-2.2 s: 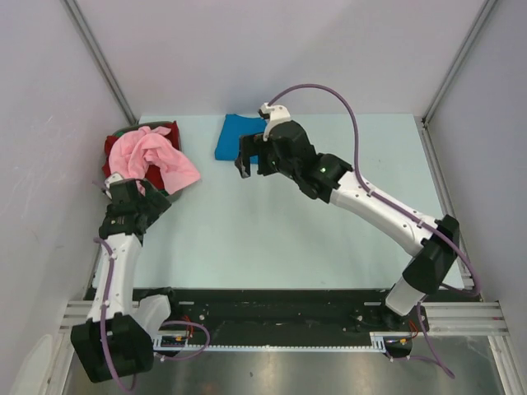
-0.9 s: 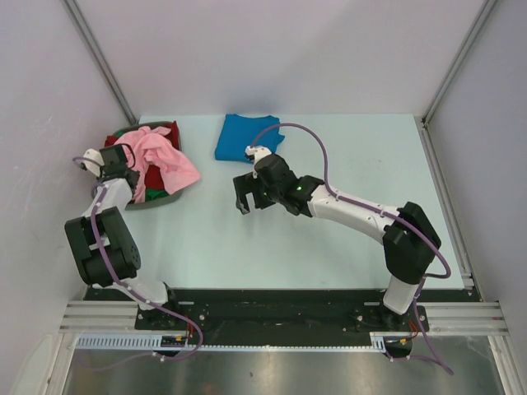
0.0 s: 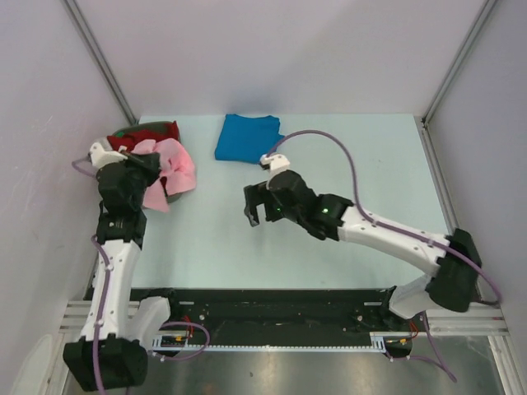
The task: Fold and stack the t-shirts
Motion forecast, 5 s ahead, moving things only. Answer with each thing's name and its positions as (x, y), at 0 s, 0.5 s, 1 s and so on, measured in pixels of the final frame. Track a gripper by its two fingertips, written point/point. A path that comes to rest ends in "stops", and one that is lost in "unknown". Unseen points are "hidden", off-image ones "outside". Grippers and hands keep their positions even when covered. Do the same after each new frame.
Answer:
pink t-shirt: (165, 171) (256, 219) (267, 225) (268, 225) (268, 225) (268, 225) (268, 225) (268, 225) (267, 224) (268, 218) (295, 216)
robot's left gripper: (156, 153)/(156, 153) (275, 173)/(275, 173) (294, 205)/(311, 209) (198, 194)/(223, 185) (171, 225)/(194, 210) (162, 229)/(184, 211) (162, 228)/(183, 210) (162, 228)/(183, 210) (162, 228)/(183, 210) (178, 224)/(198, 209) (217, 225)/(239, 217)
robot's right gripper: (246, 210)/(274, 199) (323, 165)/(357, 168) (318, 181)/(352, 180) (255, 250)/(278, 230) (228, 282)/(241, 254) (218, 281)/(227, 254) (218, 266)/(228, 240) (226, 267)/(232, 248) (233, 250)/(233, 250) (276, 165)/(276, 165) (354, 166)/(354, 166)

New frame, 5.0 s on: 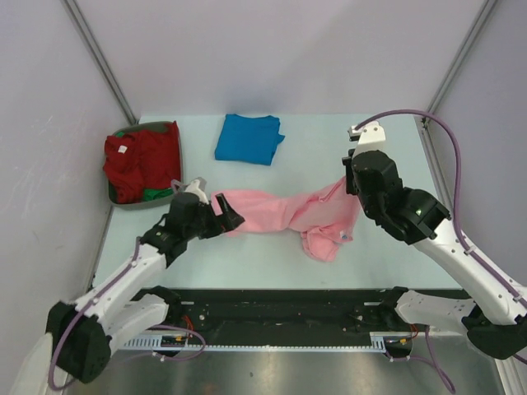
pink t-shirt: (297, 216) (300, 216) (301, 216) (305, 212) (302, 210) (298, 222) stops
robot's left gripper: (221, 226)/(242, 219) (255, 241)/(275, 239) (266, 227)/(286, 227) (262, 211)/(262, 211) (242, 173)/(242, 173) (257, 237)/(257, 237) (257, 223)/(277, 225) (240, 246)/(259, 247) (255, 252)/(272, 254) (265, 256)/(279, 260) (272, 257)/(272, 257)
robot's right gripper: (354, 167)/(354, 167) (355, 172)/(355, 172) (360, 169)/(360, 169) (366, 169)/(366, 169) (384, 160)/(384, 160) (358, 168)/(358, 168) (357, 172)/(358, 172) (355, 174)/(355, 174) (355, 177)/(355, 177) stops

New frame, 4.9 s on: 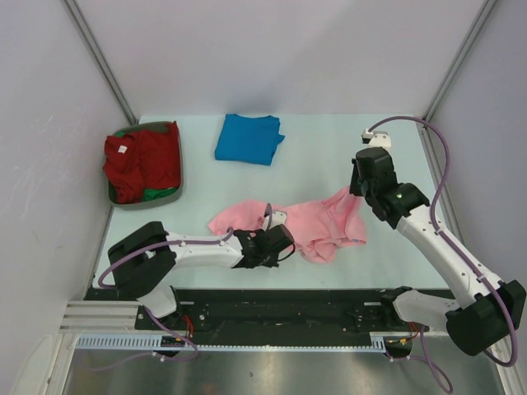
pink t-shirt: (296, 226) (303, 218) (305, 215) (317, 247) (311, 266) (296, 255) (294, 228) (292, 214) (288, 204) stops
robot's left gripper: (272, 257)/(272, 257) (263, 208)/(263, 208) (170, 178)/(170, 178) (168, 176)/(168, 176) (221, 210)/(221, 210) (213, 194)/(213, 194) (206, 161)/(206, 161) (206, 154)/(206, 154) (193, 149)/(214, 136) (198, 174)/(219, 160) (204, 234)/(226, 221)
robot's right gripper: (358, 179)/(358, 179) (366, 166)/(366, 166) (428, 153)/(429, 152) (465, 154)/(465, 154) (356, 167)/(356, 167) (363, 159)/(363, 159) (364, 140)/(364, 140) (349, 121)/(349, 121) (327, 109)/(350, 115) (328, 136)/(353, 142) (330, 205)/(357, 211)

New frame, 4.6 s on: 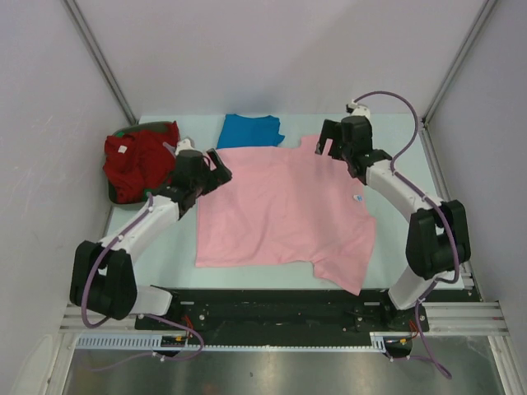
pink t-shirt: (287, 206) (287, 206) (287, 206) (287, 206) (287, 206) (287, 206) (287, 206) (288, 205) (288, 205) (288, 202) (285, 193)
robot's left gripper: (206, 185)/(228, 172) (205, 245)/(226, 231) (193, 265)/(212, 245) (193, 272)/(208, 255) (205, 258)/(205, 258) (206, 245)/(206, 245) (210, 241)/(210, 241) (212, 240)/(212, 240) (208, 238)/(208, 238) (204, 233)/(204, 233) (200, 228)/(200, 228)
robot's right gripper: (321, 145)/(347, 150) (328, 221)/(355, 227) (321, 235)/(349, 241) (322, 235)/(350, 241) (326, 237)/(354, 244) (334, 256)/(360, 269) (339, 275)/(361, 293) (344, 280)/(363, 297) (356, 283)/(357, 283) (354, 262)/(354, 262) (371, 225)/(371, 225)

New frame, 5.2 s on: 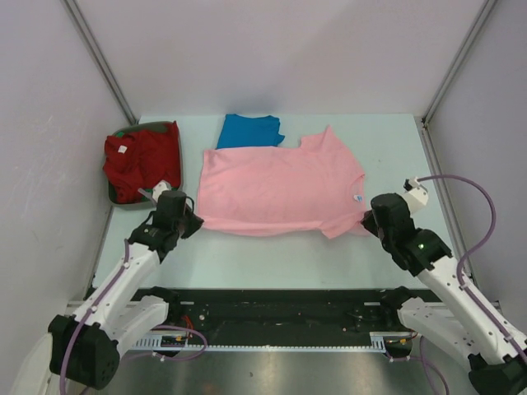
robot's left gripper: (199, 220)/(199, 220) (198, 206)/(198, 206) (200, 208)/(200, 208) (188, 209)/(205, 192) (192, 217)/(211, 200) (201, 243)/(217, 224) (207, 230)/(211, 223) (209, 222)/(209, 222) (206, 227)/(206, 227) (206, 232)/(206, 232) (206, 232)/(206, 232)
robot's right gripper: (367, 214)/(367, 214) (352, 203)/(352, 203) (341, 185)/(341, 185) (330, 167)/(351, 183) (335, 170)/(359, 184) (340, 214)/(364, 229) (337, 217)/(361, 231) (340, 221)/(364, 235) (347, 231)/(366, 248) (352, 220)/(367, 238) (359, 221)/(365, 230)

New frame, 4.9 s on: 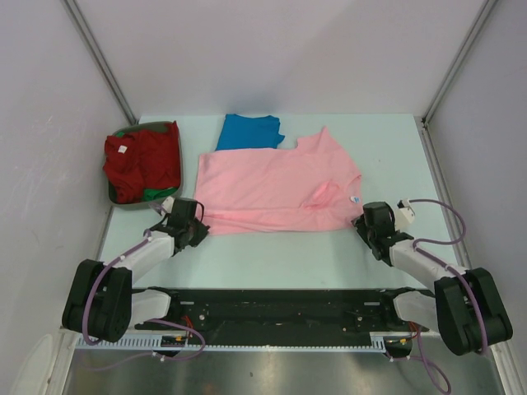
pink t-shirt: (281, 188) (281, 198) (281, 208) (282, 214) stops
robot's left gripper: (206, 232)/(206, 232) (204, 232)/(204, 232) (199, 251)/(199, 251) (192, 267)/(208, 248) (193, 244)/(211, 223) (192, 235)/(210, 213) (190, 233)/(207, 212) (190, 234)/(207, 213) (186, 235)/(203, 214) (183, 237)/(200, 215) (180, 237)/(197, 216)
robot's right gripper: (357, 219)/(366, 232) (371, 224)/(371, 225) (374, 241)/(374, 241) (362, 243)/(383, 264) (322, 215)/(346, 229) (302, 212)/(325, 225) (312, 210)/(337, 222) (308, 222)/(334, 234) (299, 219)/(322, 230) (289, 207)/(312, 218) (297, 187)/(322, 197)

